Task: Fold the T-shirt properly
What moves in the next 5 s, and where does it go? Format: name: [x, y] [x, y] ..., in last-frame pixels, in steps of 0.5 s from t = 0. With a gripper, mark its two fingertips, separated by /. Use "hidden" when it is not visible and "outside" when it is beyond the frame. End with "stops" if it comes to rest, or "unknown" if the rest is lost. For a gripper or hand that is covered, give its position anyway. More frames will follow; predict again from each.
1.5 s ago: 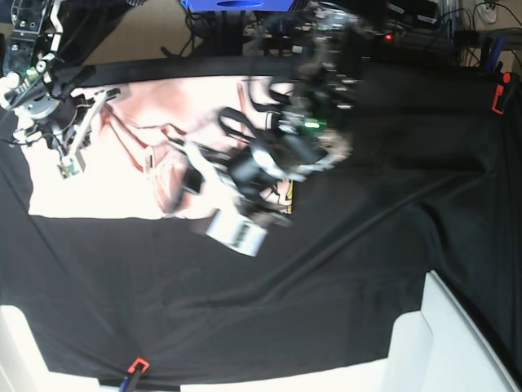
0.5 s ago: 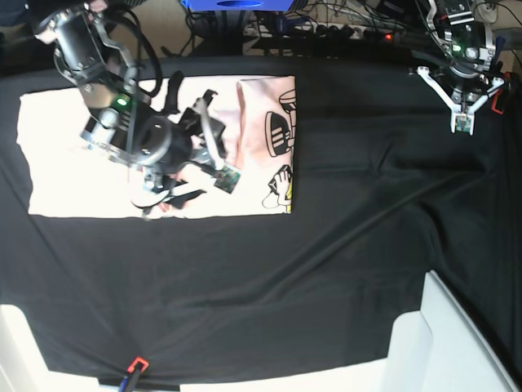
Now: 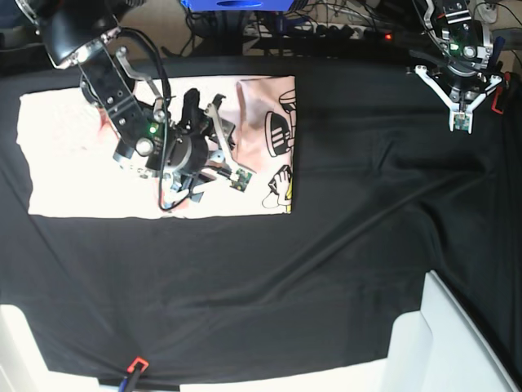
robot's right gripper: [225, 145]/[211, 172] [222, 155]/[208, 181] [209, 154]/[208, 155] [208, 131]/[207, 132] [182, 125]/[182, 126] [151, 128]/[150, 129] [169, 124]/[152, 142] [182, 142]/[166, 158] [186, 138]/[171, 153] [180, 143]/[178, 145] [178, 136]/[177, 136]

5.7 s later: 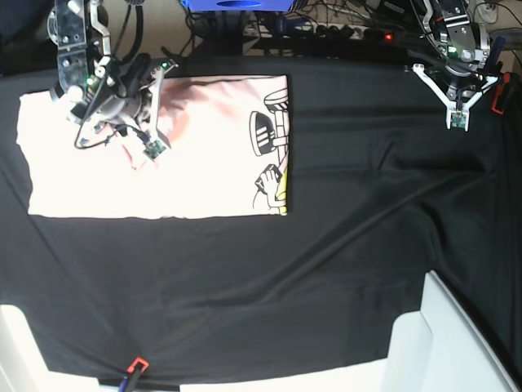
robot's right gripper: [149, 111]/[149, 112] [132, 99]/[132, 100] [140, 92]/[140, 93] [120, 96]/[104, 102] [154, 143]/[152, 144] [133, 125]/[132, 126] [28, 179]/[20, 180] [16, 163]/outside [30, 174]/[1, 158] [44, 173]/[17, 158] [35, 162]/[11, 144]

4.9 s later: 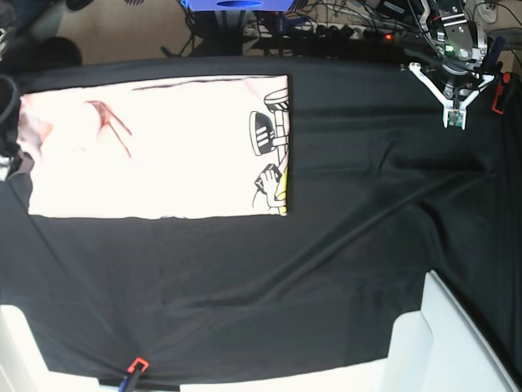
pale pink printed T-shirt: [157, 149] [157, 149] [157, 149] [150, 151] [140, 153] [129, 155] [144, 154] [165, 153] [186, 152] stops
robot's left gripper: [446, 91]/[445, 90] [445, 90]/[445, 90] [445, 90]/[445, 90] [443, 87]/[442, 87] [441, 82]/[440, 82] stops
robot's right gripper: [32, 166]/[7, 148] [48, 164]/[22, 147] [71, 169]/[44, 154] [69, 149]/[67, 147] [51, 147]/[49, 146] [32, 173]/[29, 173] [71, 180]/[68, 181] [111, 178]/[108, 178] [170, 166]/[167, 165] [200, 153]/[197, 152] [232, 159]/[209, 154]

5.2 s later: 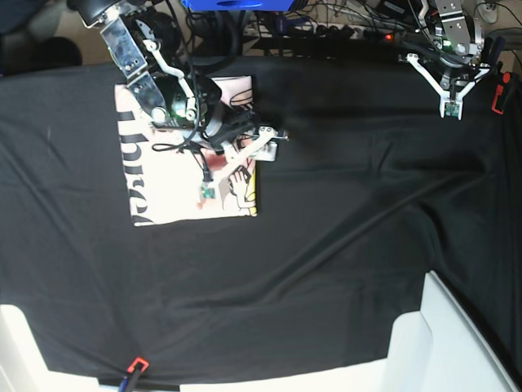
robot's right gripper: [272, 150]/[232, 146] [222, 177]/[181, 166] [183, 130]/[176, 128] [190, 107]/[183, 106] [174, 201]/[167, 199] [162, 213]/[157, 213] [168, 210]/[163, 210] [174, 190]/[170, 190] [142, 186]/[137, 187] [147, 160]/[143, 160] [141, 158]/[137, 159]

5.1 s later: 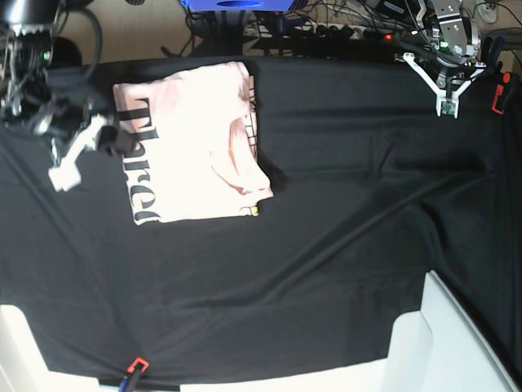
pale pink printed T-shirt: [191, 145] [191, 145] [191, 145] [191, 145] [191, 145] [188, 146] [195, 150] [244, 162] [294, 175] [282, 194] [261, 212]
robot's left gripper: [438, 77]/[438, 77] [431, 82]/[431, 82] [393, 122]/[347, 109] [301, 141]/[260, 120] [274, 134]/[237, 123] [241, 143]/[205, 132] [222, 140]/[210, 136] [244, 137]/[240, 135] [324, 185]/[320, 183] [310, 224]/[308, 220] [264, 245]/[262, 240]
robot's right gripper: [135, 146]/[130, 146] [141, 120]/[137, 120] [99, 139]/[80, 144] [72, 125]/[48, 131] [73, 125]/[49, 130] [73, 124]/[49, 129] [73, 124]/[49, 129] [73, 124]/[49, 129] [73, 126]/[49, 131] [74, 124]/[50, 129] [80, 111]/[57, 115]

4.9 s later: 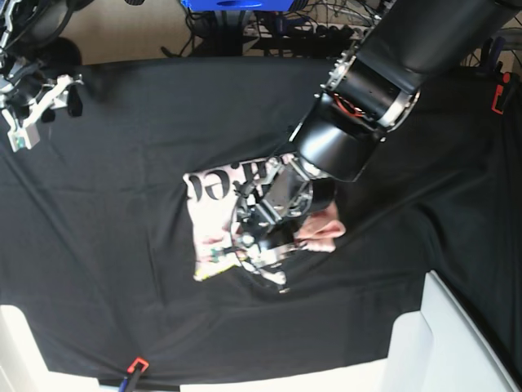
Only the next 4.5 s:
pale pink printed T-shirt: [261, 211] [259, 218] [256, 225] [254, 232] stops
robot's left gripper: [274, 241]/[273, 236] [263, 252]/[262, 248] [262, 255]/[260, 250] [274, 289]/[268, 262] [279, 303]/[270, 287] [330, 227]/[330, 226] [451, 148]/[451, 148] [498, 114]/[498, 114] [496, 122]/[496, 122] [496, 120]/[496, 120]
robot's right gripper: [79, 111]/[56, 115] [79, 122]/[56, 126] [79, 124]/[56, 128] [79, 124]/[56, 128] [80, 124]/[57, 127] [128, 128]/[124, 130] [164, 177]/[159, 180] [243, 195]/[239, 198] [230, 183]/[227, 185] [218, 182]/[214, 185]

